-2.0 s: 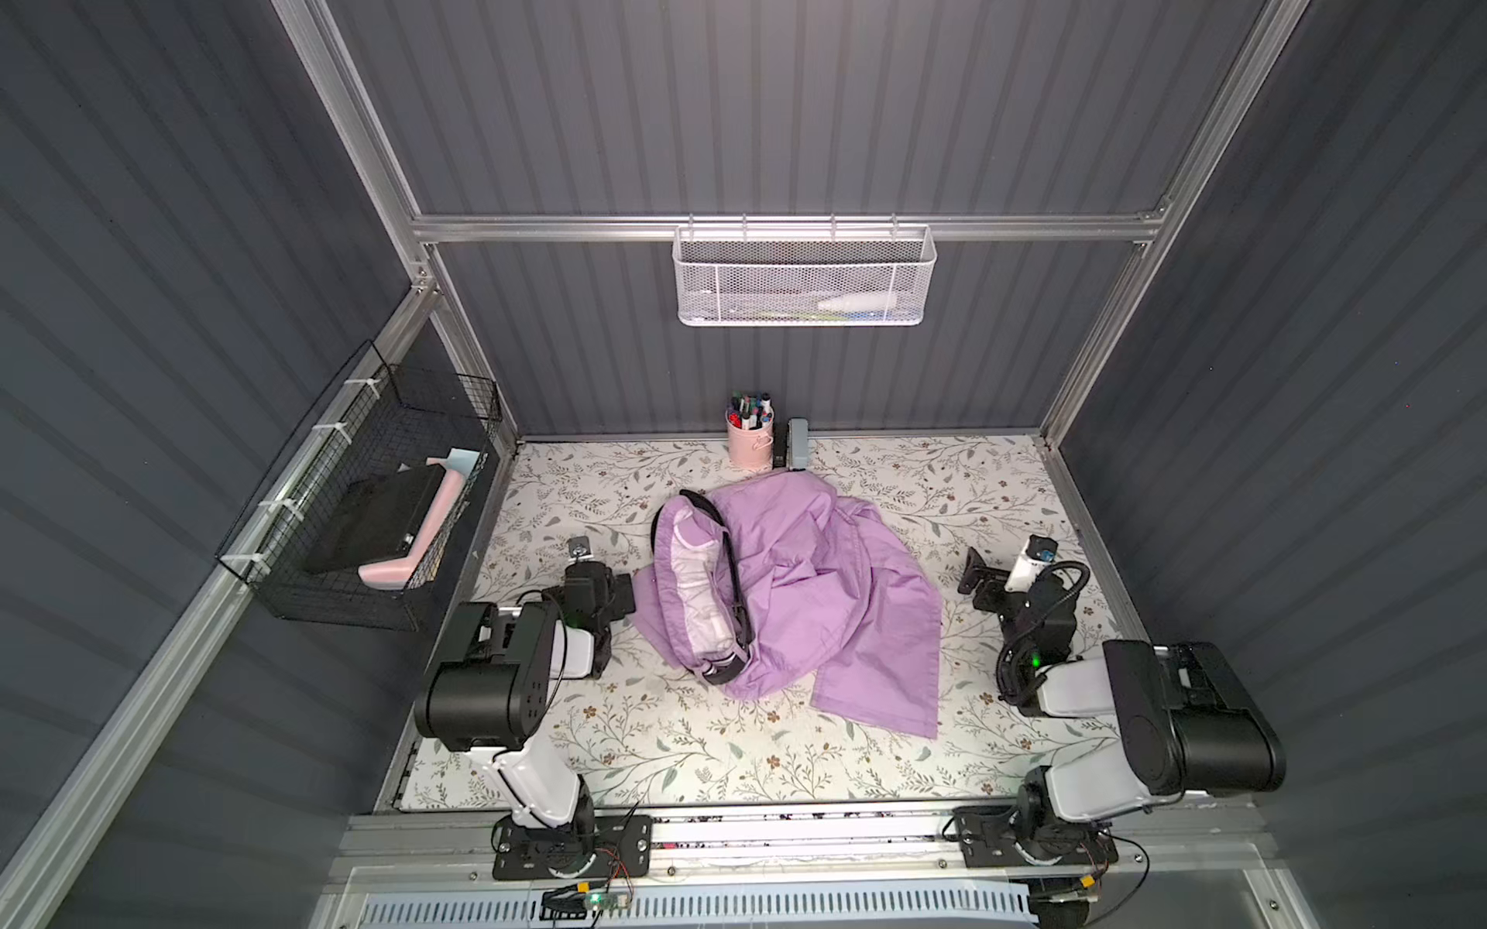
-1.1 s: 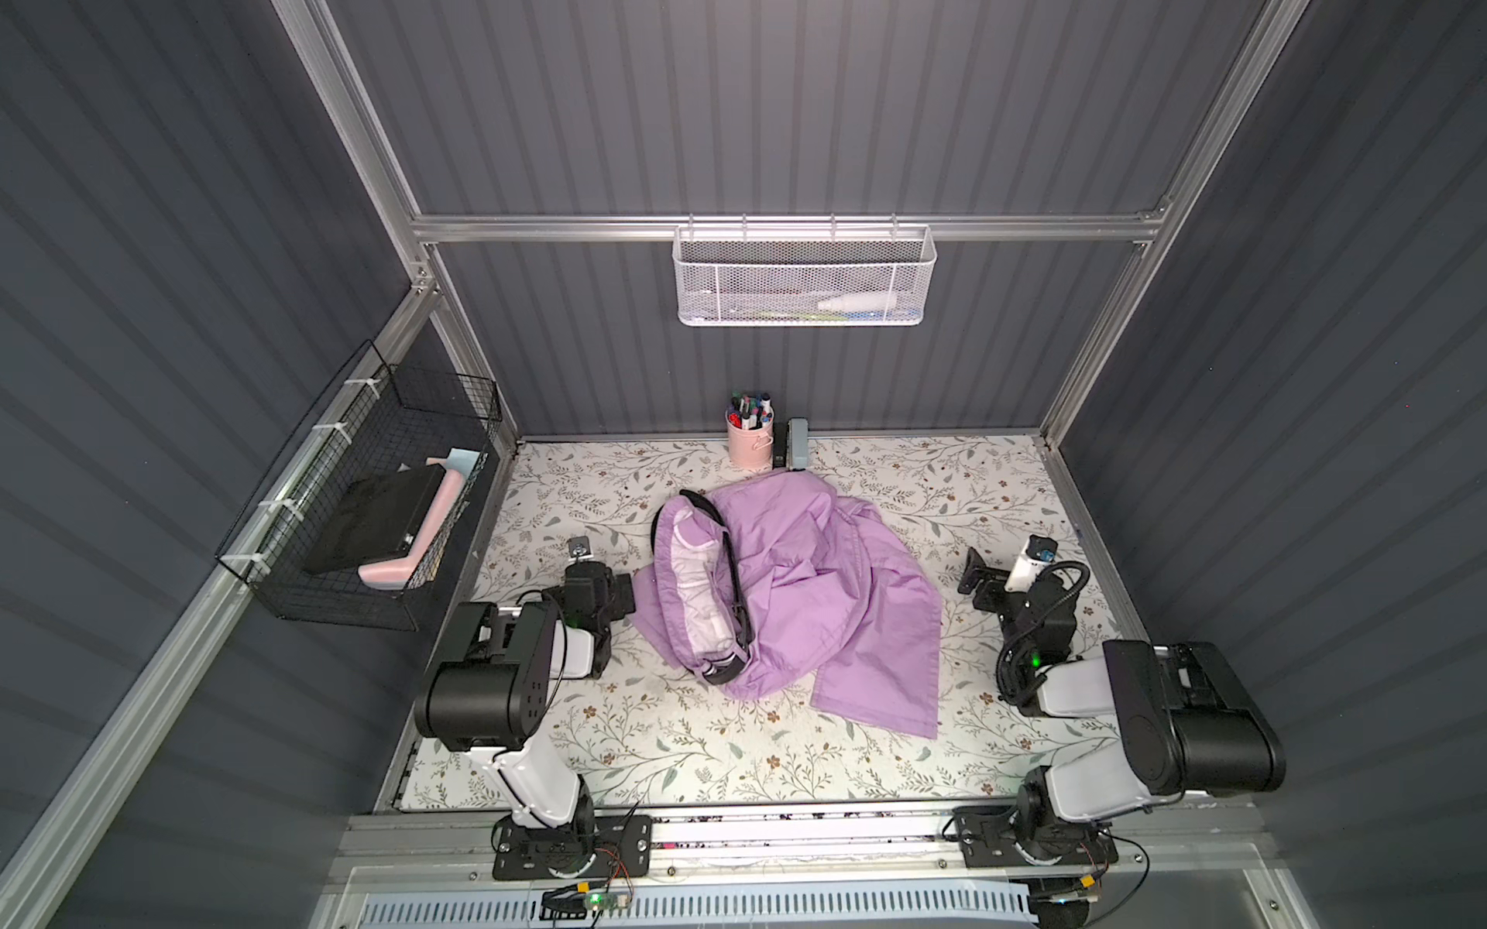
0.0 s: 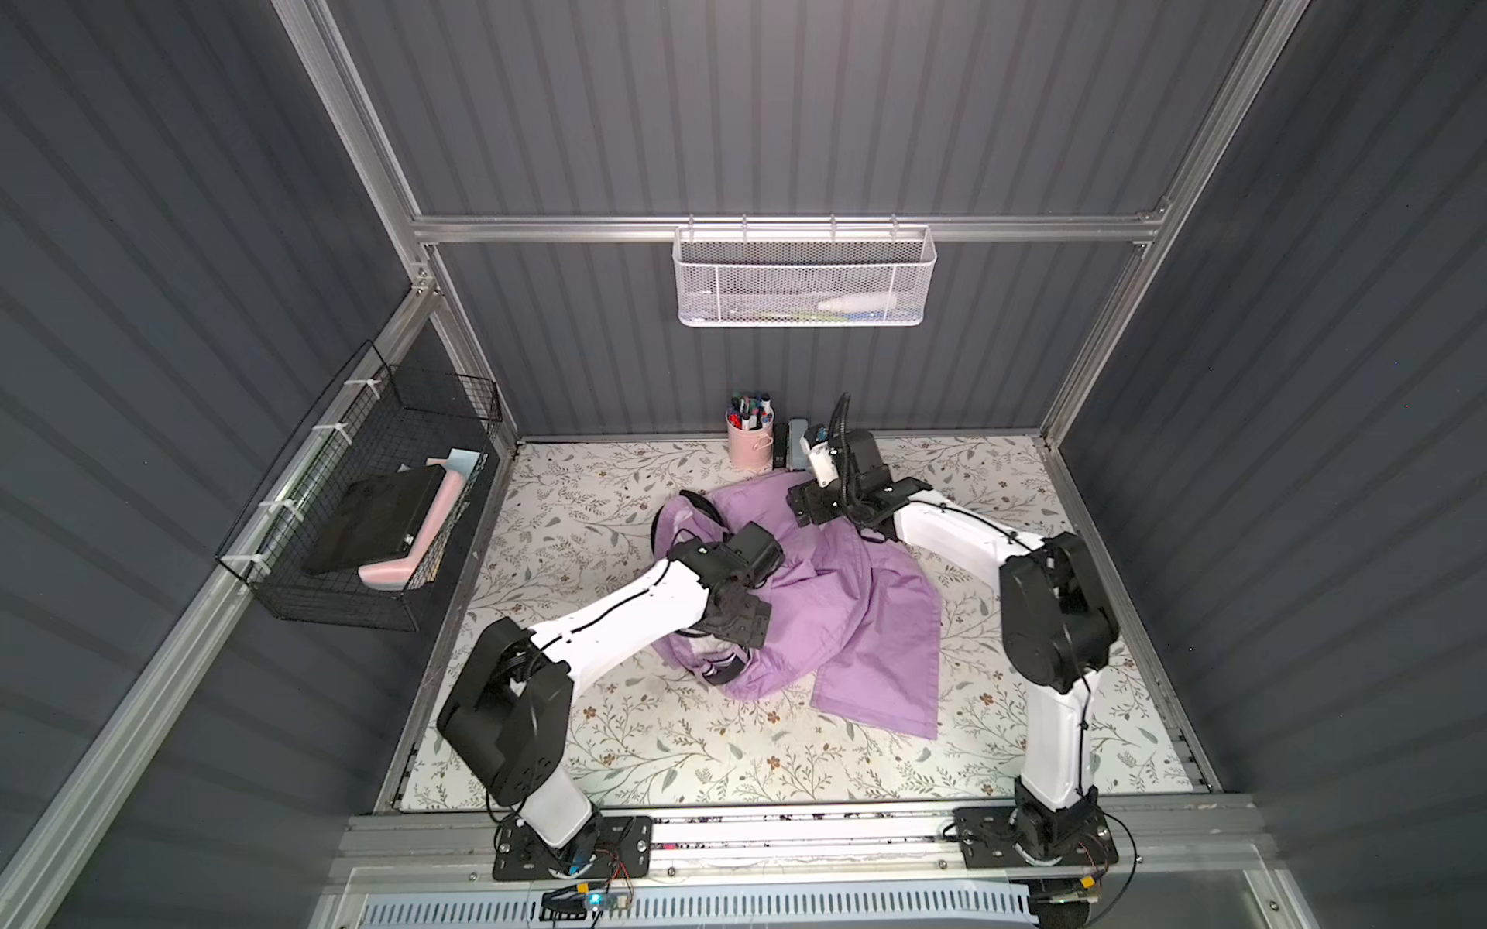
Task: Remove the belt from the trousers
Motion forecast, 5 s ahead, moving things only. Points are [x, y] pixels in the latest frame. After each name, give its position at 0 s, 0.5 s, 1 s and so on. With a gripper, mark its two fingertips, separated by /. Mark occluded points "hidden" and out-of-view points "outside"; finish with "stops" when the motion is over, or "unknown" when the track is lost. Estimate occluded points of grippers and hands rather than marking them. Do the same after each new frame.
purple trousers: [804, 595] [819, 616] [842, 648] [849, 647] [852, 644] [853, 643] [835, 655] [810, 639] stops
black belt: [711, 585] [724, 581] [749, 564] [773, 532] [781, 543] [783, 546] [795, 540] stops
robot's left gripper: [688, 616]/[747, 630] [722, 640]/[741, 644] [723, 614]/[726, 615] [729, 523]/[760, 534] [765, 657]/[791, 694] [788, 719]/[795, 758] [741, 663]/[756, 695] [703, 579]/[727, 603] [718, 560]/[750, 573] [723, 593]/[756, 596] [720, 607]/[755, 606]
robot's right gripper: [787, 500]/[828, 483] [837, 560]/[839, 560] [893, 600]/[894, 600] [897, 576]/[921, 570] [878, 519]/[905, 516] [910, 584]/[933, 588] [889, 641]/[910, 641] [846, 595]/[867, 585] [796, 482]/[812, 470] [774, 528]/[787, 512] [783, 544]/[790, 532]

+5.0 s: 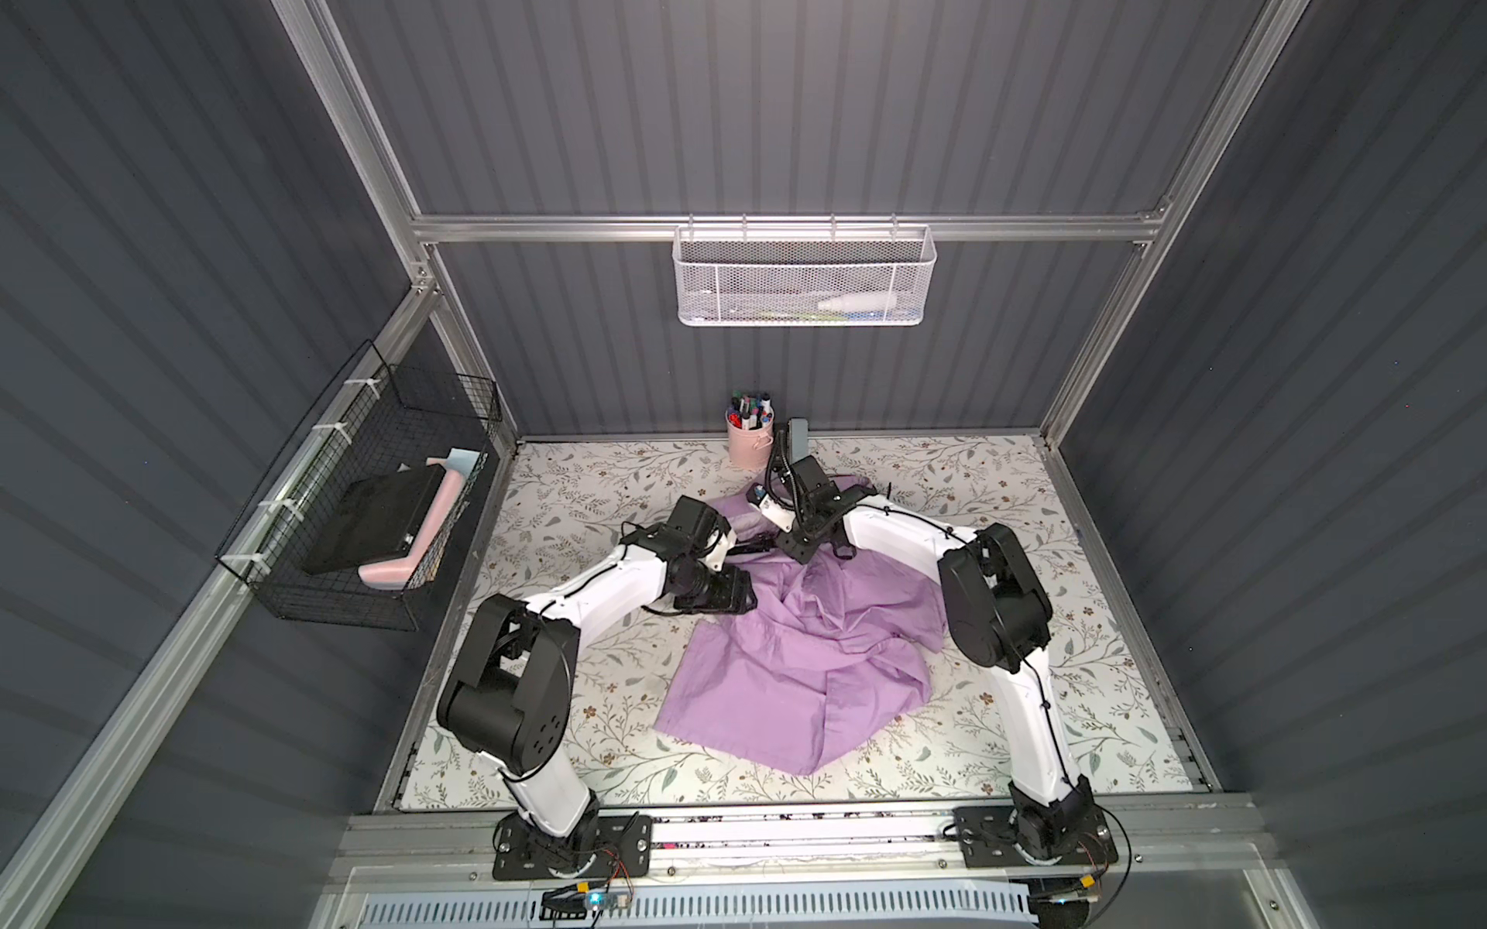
purple trousers: [806, 636] [799, 634] [787, 626] [785, 629] [785, 631] [785, 634] [787, 629] [788, 631] [788, 630] [788, 631] [767, 604]
black belt: [799, 534] [797, 518] [803, 499] [812, 505] [823, 512] [831, 500] [832, 481] [828, 476] [822, 469] [826, 439] [838, 389]
robot's left gripper: [720, 606]/[755, 605] [705, 589]/[742, 590] [671, 503]/[722, 521] [709, 479]/[741, 529] [754, 458]/[779, 509] [774, 469]/[785, 484] [776, 468]/[782, 473] [778, 473]/[783, 475] [775, 474]/[782, 477] [767, 476]/[805, 483] [736, 445]/[769, 440]
robot's right gripper: [782, 545]/[791, 530] [788, 519]/[790, 517] [799, 497]/[800, 496] [801, 507]/[802, 506] [797, 514]/[798, 512] [801, 494]/[805, 491] [847, 475]/[878, 454] [825, 478]/[864, 447] [805, 455]/[827, 433] [832, 426]/[837, 423] [901, 365]/[906, 366]

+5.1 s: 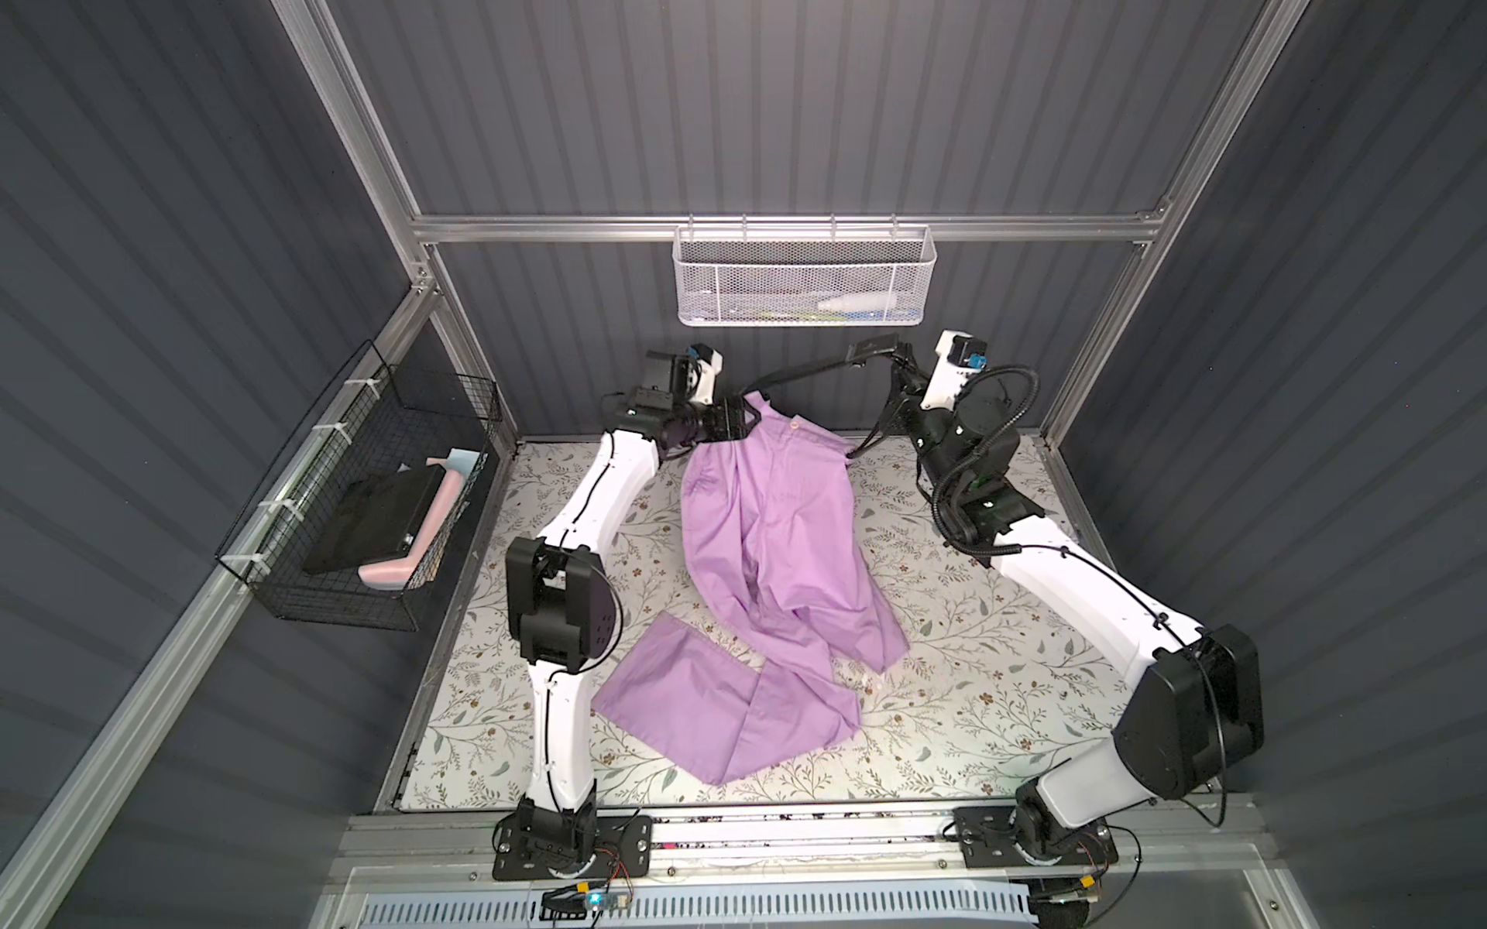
purple trousers: [762, 597] [744, 623] [746, 633] [747, 631] [751, 628] [751, 634] [748, 650] stops
black belt: [841, 379] [821, 441] [812, 451] [817, 447] [826, 438] [836, 455] [846, 511] [834, 506] stops
robot's left gripper: [721, 421]/[754, 416] [714, 515]/[752, 520] [715, 496]/[758, 511] [749, 442]/[787, 463] [777, 418]/[779, 419] [782, 402]/[783, 403] [794, 505]/[795, 506] [787, 500]/[788, 501] [766, 493]/[792, 515] [759, 469]/[799, 495] [793, 467]/[795, 469]
robot's right gripper: [896, 362]/[901, 362] [858, 438]/[862, 437] [857, 443]/[861, 442] [850, 455]/[854, 454] [833, 477]/[856, 469] [875, 451]/[909, 437] [831, 504]/[862, 483] [839, 505]/[873, 482] [827, 485]/[835, 480] [823, 489]/[830, 484] [818, 490]/[845, 474]

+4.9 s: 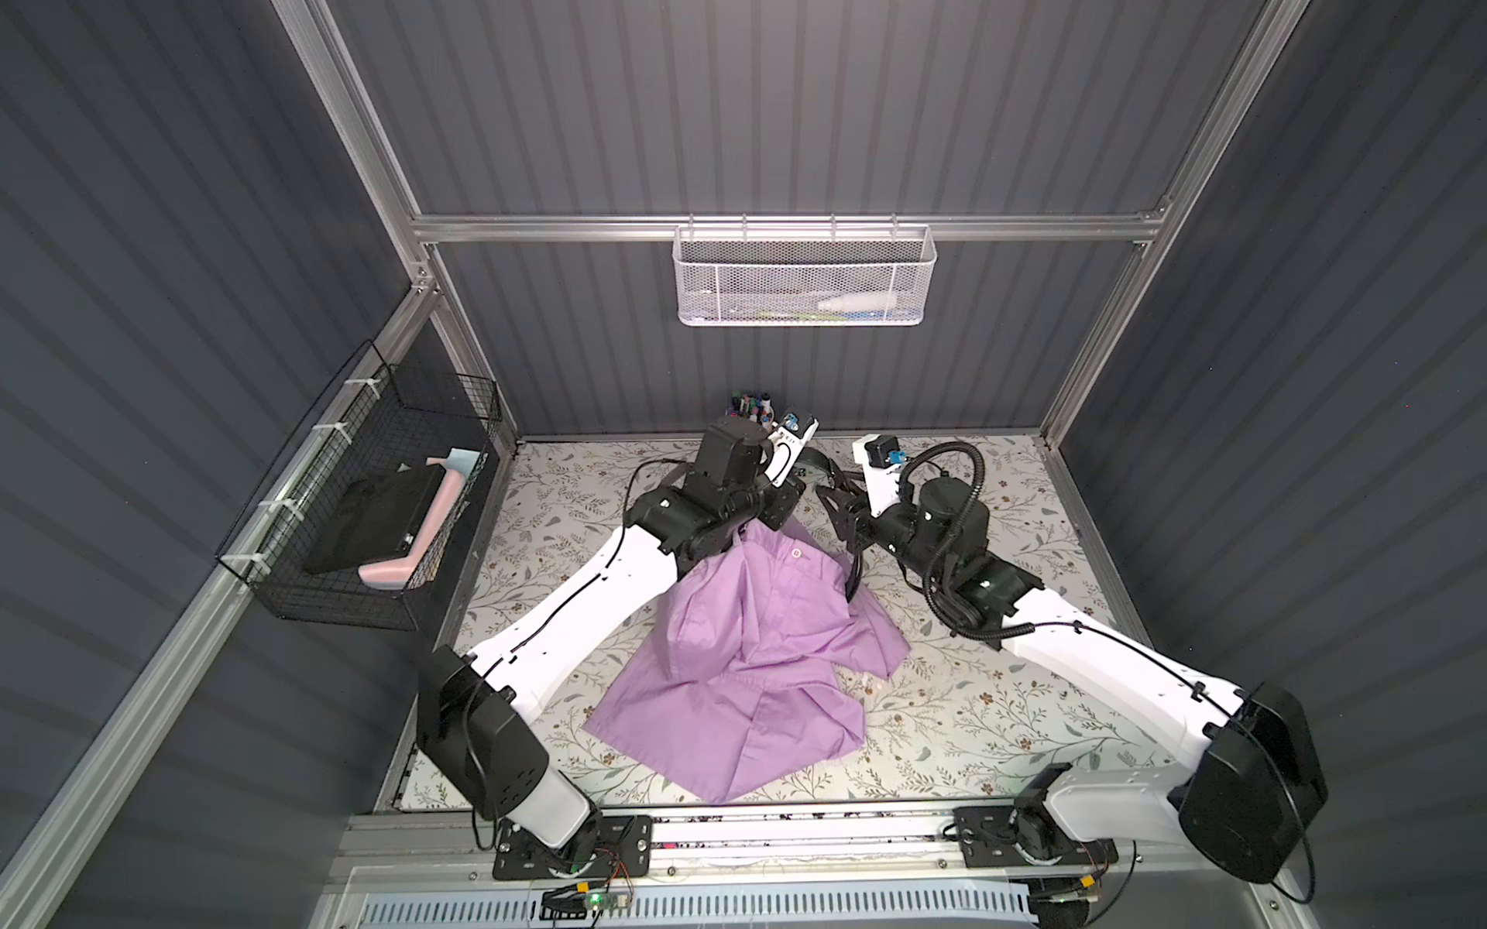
robot's right gripper: [817, 488]/[840, 475] [854, 468]/[888, 452] [821, 458]/[843, 448] [825, 454]/[828, 452] [825, 459]/[827, 458] [832, 466]/[836, 465] [832, 471]/[838, 468] [835, 485]/[846, 480] [836, 492]/[855, 482] [845, 451]/[869, 440] [831, 475]/[845, 468]

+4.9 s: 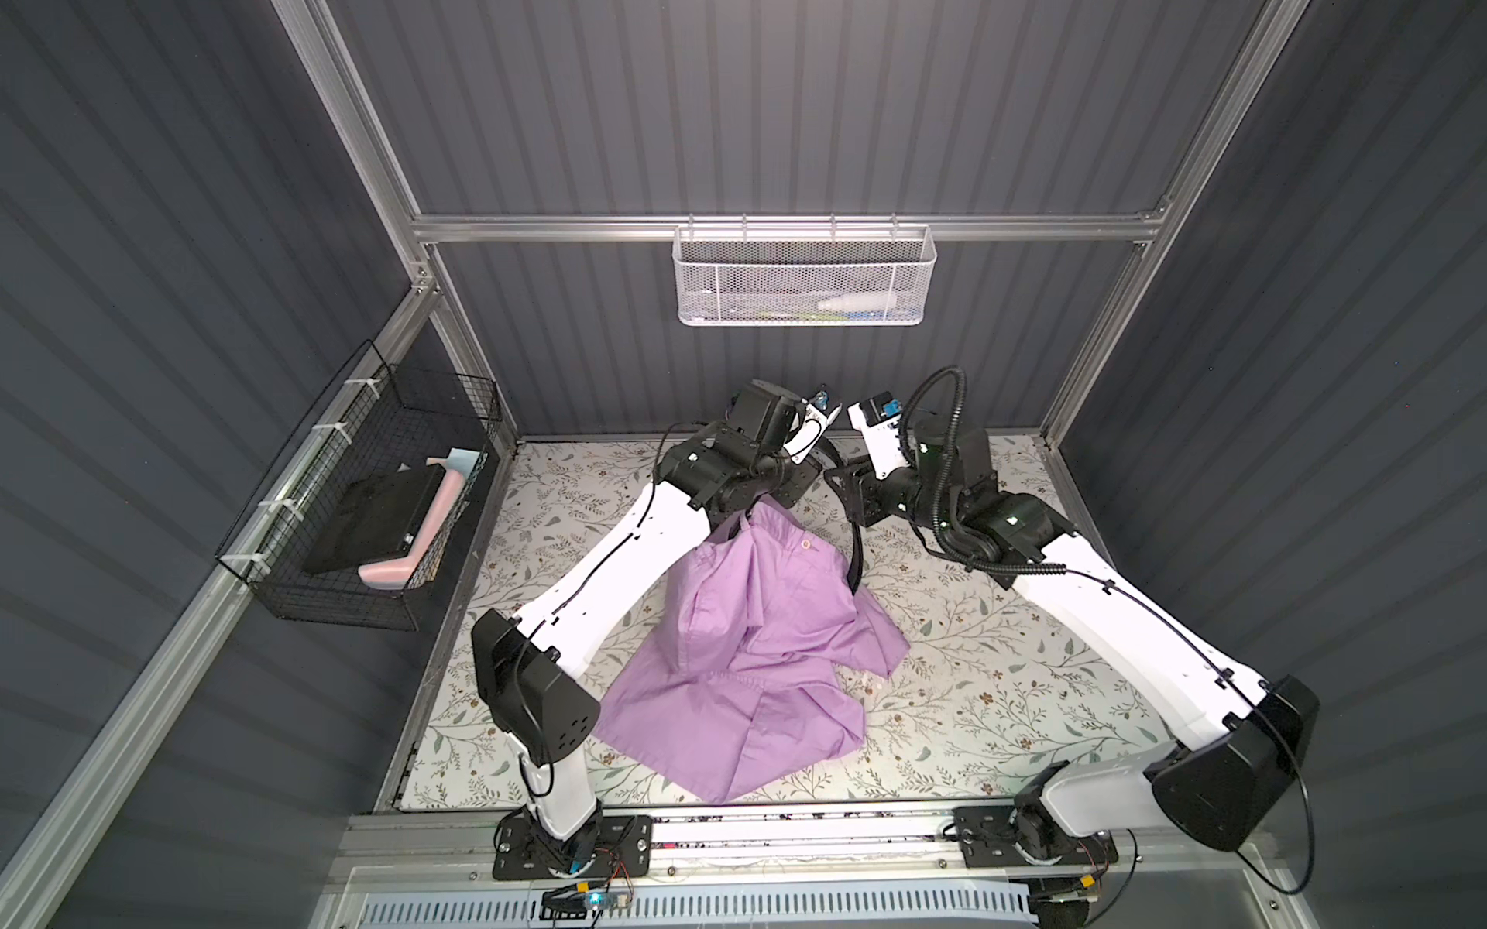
robot's left gripper: [800, 457]/[801, 458] [800, 458]/[801, 459] [799, 458]/[801, 460] [799, 461]/[801, 462] [806, 467]/[807, 468] [812, 470]/[814, 471] [805, 454]/[807, 456] [800, 460]/[802, 461] [778, 466]/[808, 492] [815, 440]/[843, 478] [848, 467]/[849, 470]
robot's right gripper: [826, 475]/[848, 464] [832, 473]/[849, 466] [832, 471]/[847, 464] [837, 471]/[840, 469] [843, 484]/[845, 483] [847, 482]/[850, 481] [853, 493]/[859, 490] [856, 492]/[858, 491] [874, 494]/[876, 493] stops

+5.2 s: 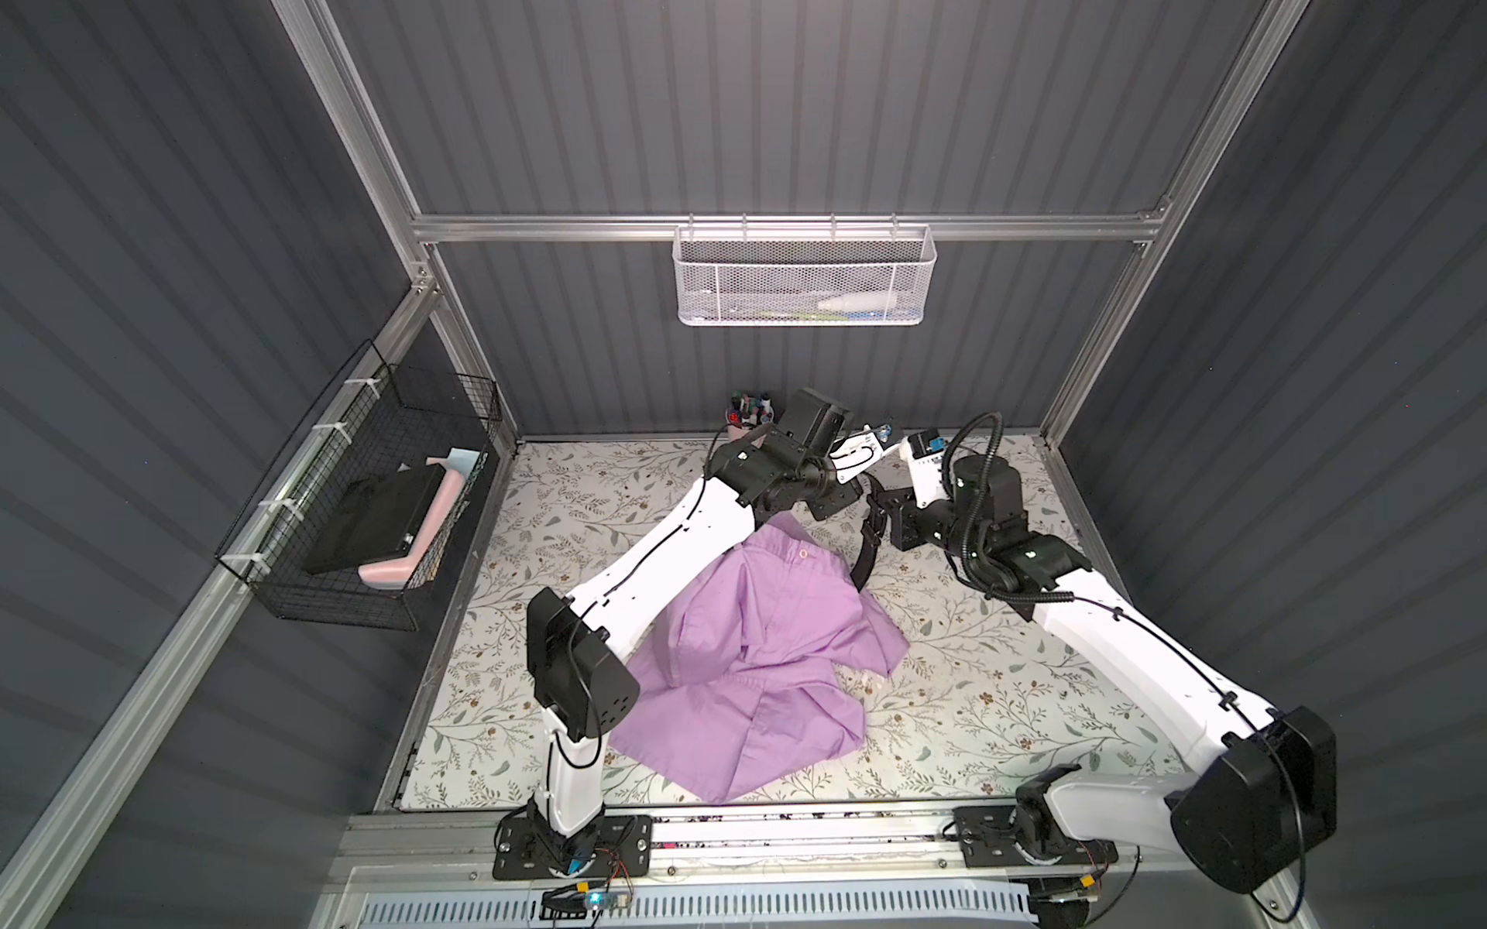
black belt: [850, 513] [841, 507] [826, 502] stops
robot's left gripper: [847, 473]/[849, 477] [842, 465]/[844, 469] [832, 461]/[835, 464] [822, 454]/[825, 457] stops
robot's right gripper: [881, 496]/[883, 496] [877, 491]/[883, 489] [872, 486]/[875, 485] [866, 488]/[871, 486] stops

